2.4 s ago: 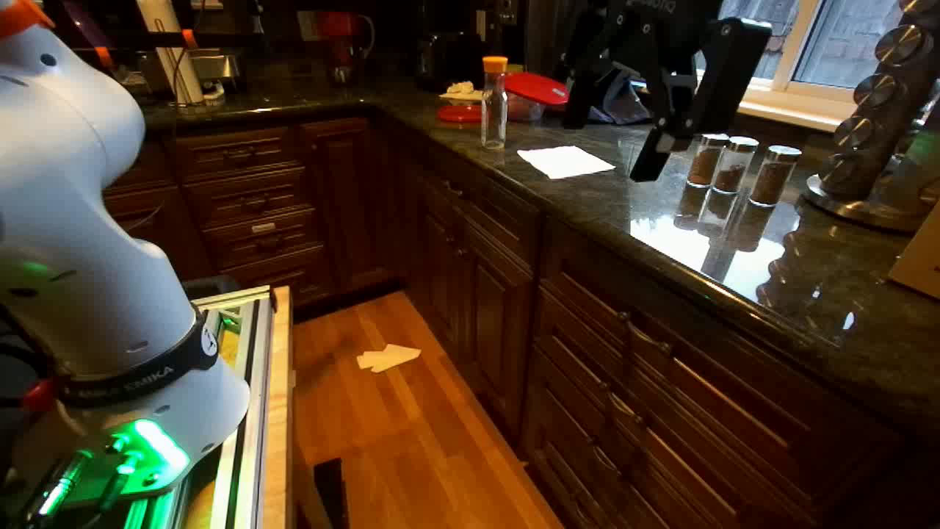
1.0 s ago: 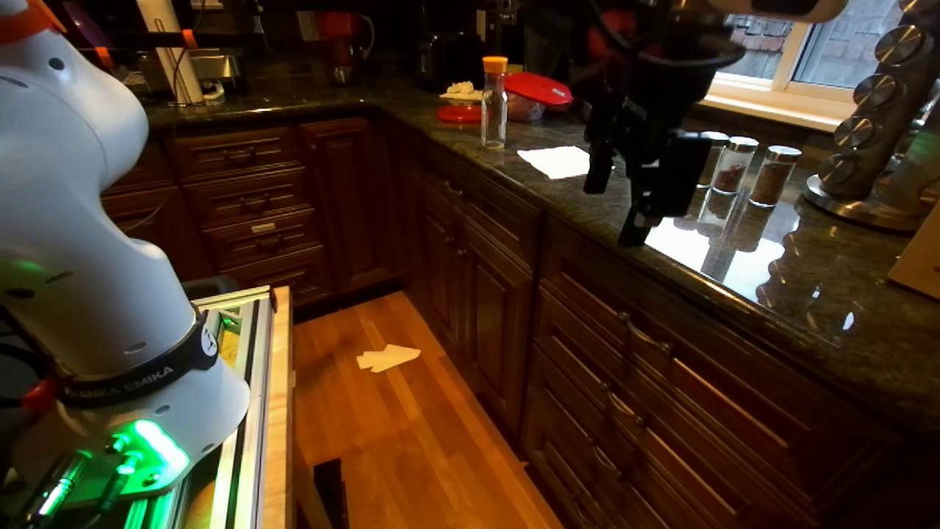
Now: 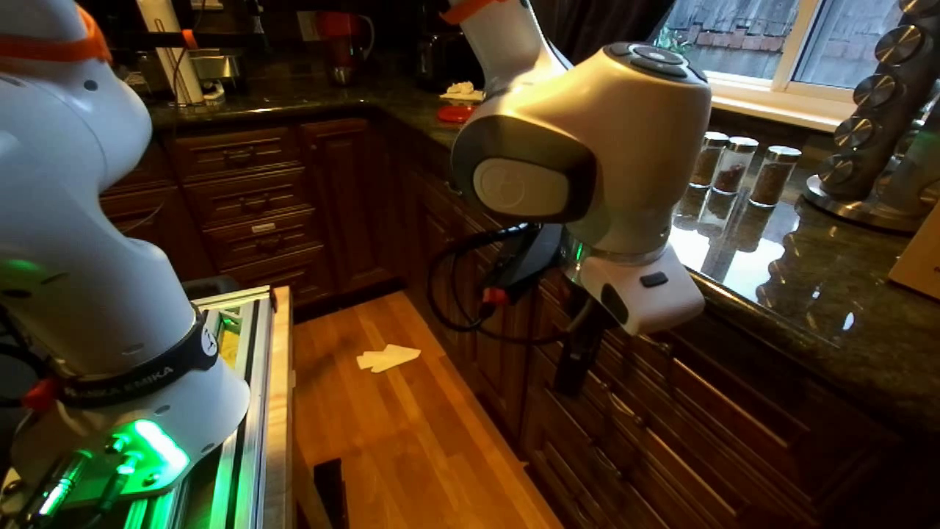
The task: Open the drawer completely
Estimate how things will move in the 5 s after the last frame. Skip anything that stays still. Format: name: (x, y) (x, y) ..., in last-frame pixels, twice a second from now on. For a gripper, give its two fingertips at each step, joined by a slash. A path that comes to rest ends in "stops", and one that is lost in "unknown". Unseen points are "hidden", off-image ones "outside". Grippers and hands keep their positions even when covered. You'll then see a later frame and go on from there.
gripper: (568, 394)/(586, 339) (574, 391)/(591, 336) (557, 393)/(577, 344) (565, 422)/(582, 372) (586, 443)/(598, 389) (598, 455)/(608, 401) (602, 464)/(611, 409) (609, 456)/(615, 403) (615, 463)/(623, 411) (613, 463)/(622, 411) (602, 469)/(612, 415)

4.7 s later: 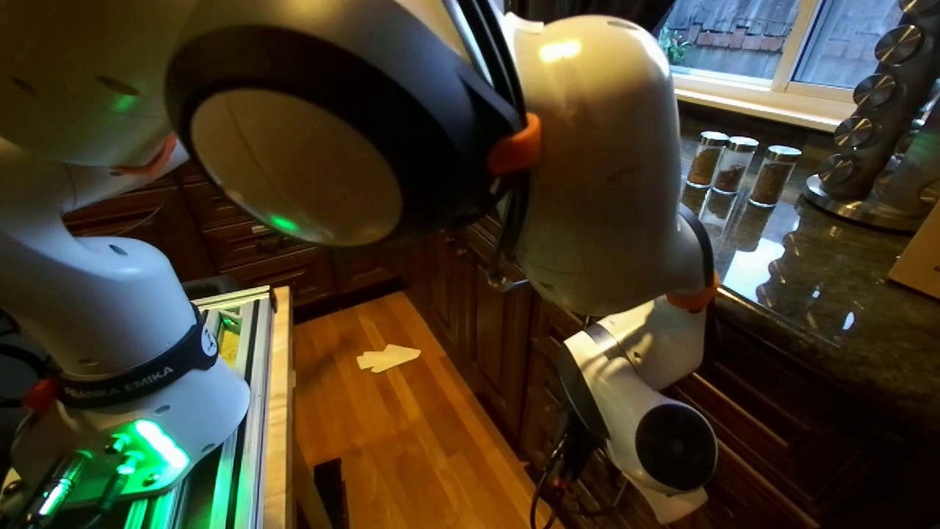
dark wooden drawer: (634, 417) (624, 421) (607, 429) (597, 433) (592, 435) (592, 435) (592, 435) (592, 435) (591, 435) (585, 439) (578, 442)
gripper: (610, 464)/(619, 411) (590, 479)/(599, 423) (549, 511)/(561, 448) outside/(533, 482) outside/(508, 498) (545, 504)/(535, 429) (591, 403)/(562, 344) (600, 421)/(561, 369) (588, 452)/(550, 400) (578, 482)/(540, 426) (554, 491)/(521, 432)

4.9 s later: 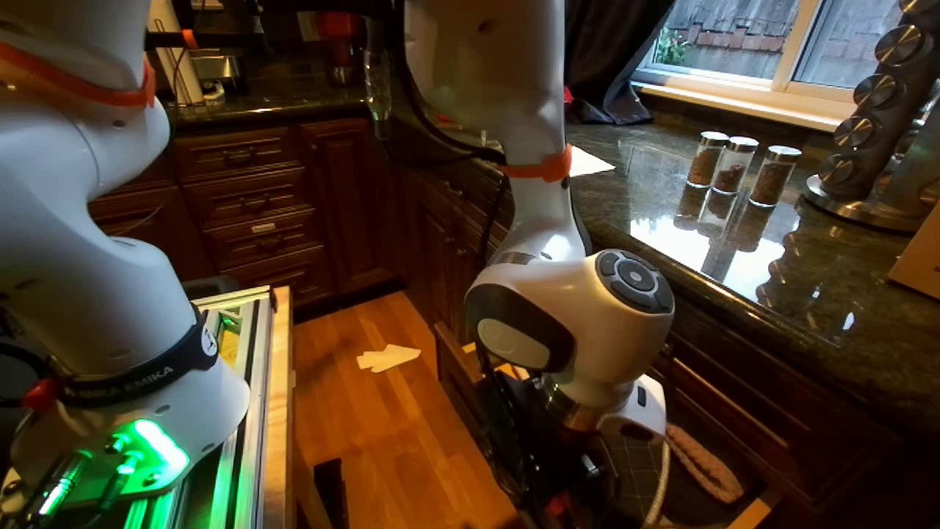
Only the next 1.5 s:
dark wooden drawer: (580, 441) (570, 444) (560, 448) (556, 449)
gripper: (562, 489)/(527, 432) (532, 492)/(502, 431) (502, 505)/(477, 438) (539, 477)/(507, 415)

